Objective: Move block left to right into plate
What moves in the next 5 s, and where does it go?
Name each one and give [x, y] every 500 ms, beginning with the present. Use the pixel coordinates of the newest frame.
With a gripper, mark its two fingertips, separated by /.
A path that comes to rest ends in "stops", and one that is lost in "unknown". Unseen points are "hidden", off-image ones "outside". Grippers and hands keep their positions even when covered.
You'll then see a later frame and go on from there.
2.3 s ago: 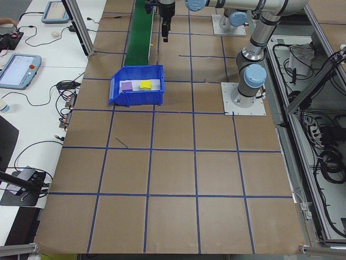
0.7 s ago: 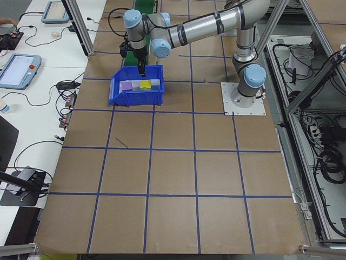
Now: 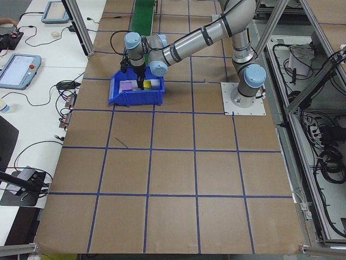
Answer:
yellow block: [145, 85] [142, 78] [139, 71] [136, 63] [134, 54] [135, 57] hidden hidden hidden hidden [137, 41]
right gripper: [142, 90]/[141, 85] [138, 82]/[137, 77] [133, 75]/[133, 69] [130, 66]/[129, 61] [129, 56]/[128, 52] [130, 59]/[129, 54] [129, 67]/[129, 61] [128, 75]/[127, 70] [126, 84]/[125, 79] [127, 89]/[126, 83] [128, 85]/[128, 80]

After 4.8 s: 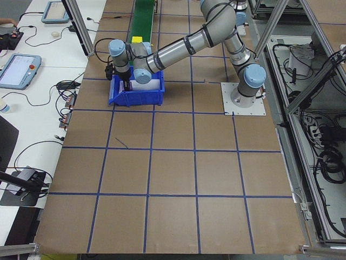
purple block: [126, 87] [130, 71] [133, 57] [135, 54] [138, 53] [137, 56] [137, 56] [136, 54] [136, 52] [137, 49] [137, 46]
right gripper: [127, 91]/[126, 86] [130, 75]/[130, 70] [134, 60]/[133, 55] [136, 58]/[136, 53] [138, 56]/[138, 51] [138, 59]/[137, 54] [139, 58]/[139, 53] [143, 52]/[142, 47] [146, 47]/[146, 42] [155, 47]/[155, 41] [164, 46]/[163, 40]

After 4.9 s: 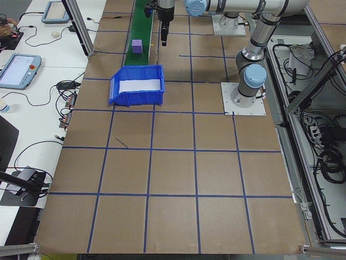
purple block: [137, 46] [137, 43] [138, 40] [138, 37] [139, 34] [139, 31] [140, 28] [140, 25] [141, 21] [141, 16] [141, 11]

